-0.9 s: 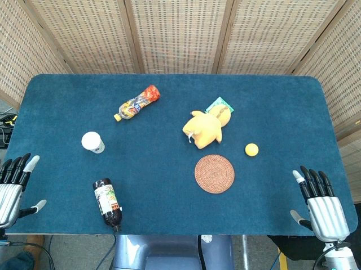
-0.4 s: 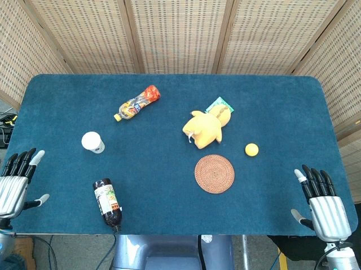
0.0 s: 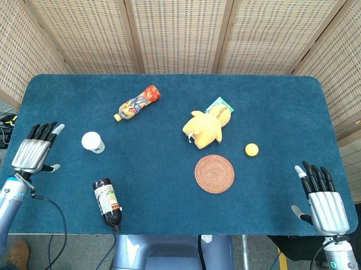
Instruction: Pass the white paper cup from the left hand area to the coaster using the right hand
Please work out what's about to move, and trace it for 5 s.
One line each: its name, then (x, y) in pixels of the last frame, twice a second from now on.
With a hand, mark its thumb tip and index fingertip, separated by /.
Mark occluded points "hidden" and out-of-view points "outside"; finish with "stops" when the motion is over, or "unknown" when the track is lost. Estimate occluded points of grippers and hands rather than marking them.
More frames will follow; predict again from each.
white paper cup: (93, 142) (93, 142) (93, 142) (122, 151) (150, 164) (167, 175) stops
left robot hand: (59, 166)/(63, 125) (83, 153)/(95, 119) (91, 154)/(98, 138) (117, 161)/(127, 146) (143, 173)/(157, 159) (158, 179)/(179, 162) (125, 165)/(146, 133) (53, 167)/(49, 123) (52, 181)/(45, 138) stops
right robot hand: (293, 206)/(296, 167) (297, 204)/(300, 164) (297, 203)/(300, 164) (297, 203)/(301, 163) (300, 202)/(306, 163) (305, 202)/(313, 162) (302, 203)/(309, 164) (293, 205)/(295, 165) (246, 195)/(228, 159) (188, 191)/(160, 164) (174, 191)/(150, 172)

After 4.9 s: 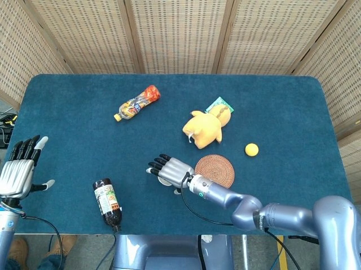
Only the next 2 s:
white paper cup: (167, 175) (167, 175) (202, 171) (216, 170) (216, 169)
left robot hand: (54, 181)/(47, 138) (54, 181)/(48, 138) (58, 184)/(54, 140) stops
right robot hand: (175, 192)/(147, 170) (171, 188)/(160, 178) (204, 183)/(194, 173) (217, 181)/(208, 170) (218, 181)/(200, 159)

